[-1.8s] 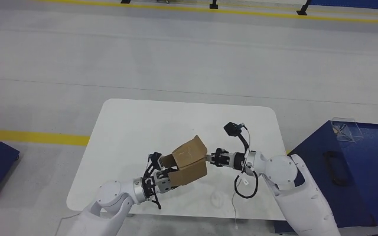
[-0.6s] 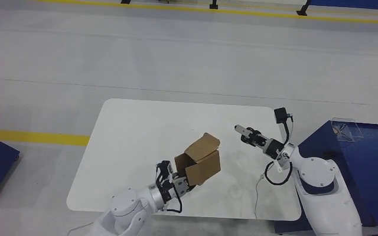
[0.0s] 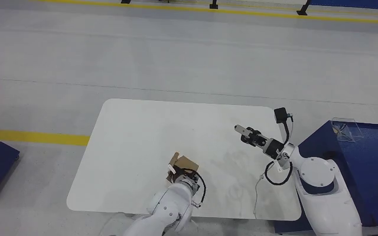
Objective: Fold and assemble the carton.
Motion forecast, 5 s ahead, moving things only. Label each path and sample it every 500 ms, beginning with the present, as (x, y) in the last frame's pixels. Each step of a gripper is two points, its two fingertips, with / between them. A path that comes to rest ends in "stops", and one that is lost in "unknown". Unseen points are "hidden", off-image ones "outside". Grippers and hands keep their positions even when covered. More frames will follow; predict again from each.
brown cardboard carton: (183, 169) (186, 172) (189, 175) (189, 177) (188, 179) (187, 181) (190, 179) (190, 179) (190, 179) (190, 178) (186, 176)
robot's left gripper: (193, 176)/(193, 176) (207, 186)/(192, 177) (210, 195)/(185, 165) (209, 190)/(190, 159) (167, 209)/(186, 181) (174, 210)/(193, 181) (179, 205)/(196, 176) (170, 209)/(188, 181) (175, 207)/(193, 179) (182, 192)/(188, 163) (182, 192)/(187, 163)
robot's right gripper: (236, 127)/(242, 133) (236, 127)/(242, 133) (236, 127)/(242, 133) (228, 133)/(241, 135) (200, 163)/(225, 154) (194, 169)/(218, 158) (197, 157)/(221, 149) (194, 171)/(216, 158) (193, 171)/(216, 158) (205, 184)/(222, 167) (199, 181)/(220, 165)

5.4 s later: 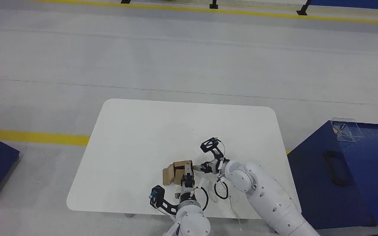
brown cardboard carton: (180, 173) (179, 173) (179, 173) (179, 173) (179, 173) (179, 173) (178, 173) (176, 173) (172, 171) (180, 171) (188, 172)
robot's left gripper: (182, 192)/(187, 163) (182, 192)/(187, 163) (182, 192)/(187, 163) (174, 188)/(165, 165) (170, 183)/(160, 168) (166, 185)/(154, 169) (166, 184)/(153, 168) (162, 179)/(145, 168) (158, 174)/(138, 168) (163, 169)/(144, 164) (176, 174)/(159, 164)
robot's right gripper: (192, 168)/(215, 155) (196, 156)/(221, 145) (196, 156)/(220, 145) (186, 156)/(215, 145) (174, 161)/(203, 149) (176, 163)/(204, 150) (175, 163)/(203, 149) (174, 163)/(201, 150) (174, 164)/(201, 150) (175, 164)/(203, 150) (197, 150)/(226, 144)

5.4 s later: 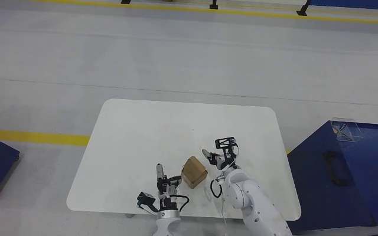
robot's left gripper: (175, 174)/(157, 164) (180, 170)/(182, 160) (180, 178)/(190, 166) (183, 174)/(189, 166) (186, 174)/(192, 167) (188, 175)/(194, 168) stops
robot's right gripper: (201, 151)/(230, 146) (207, 147)/(235, 146) (205, 149)/(233, 146) (204, 150)/(232, 147) (207, 150)/(236, 147) (204, 154)/(232, 148) (200, 157)/(227, 150) (201, 156)/(228, 149) (201, 158)/(228, 150) (207, 154)/(233, 148) (207, 158)/(232, 151)

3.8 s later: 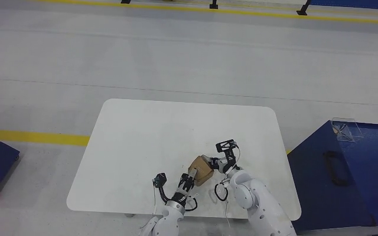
robot's left gripper: (189, 175)/(195, 168) (189, 175)/(195, 168) (188, 175)/(195, 168) (189, 176)/(196, 169) (189, 176)/(196, 169) (188, 176)/(195, 169) (179, 169)/(193, 162) (175, 161)/(203, 170) (180, 167)/(206, 189) (179, 167)/(203, 184) (189, 167)/(202, 174)
robot's right gripper: (201, 157)/(227, 149) (204, 156)/(231, 148) (205, 158)/(230, 151) (205, 160)/(230, 153) (205, 159)/(230, 152) (203, 162)/(228, 153) (204, 156)/(229, 150) (200, 156)/(226, 151) (192, 157)/(217, 150) (196, 154)/(221, 150) (213, 141)/(236, 144)

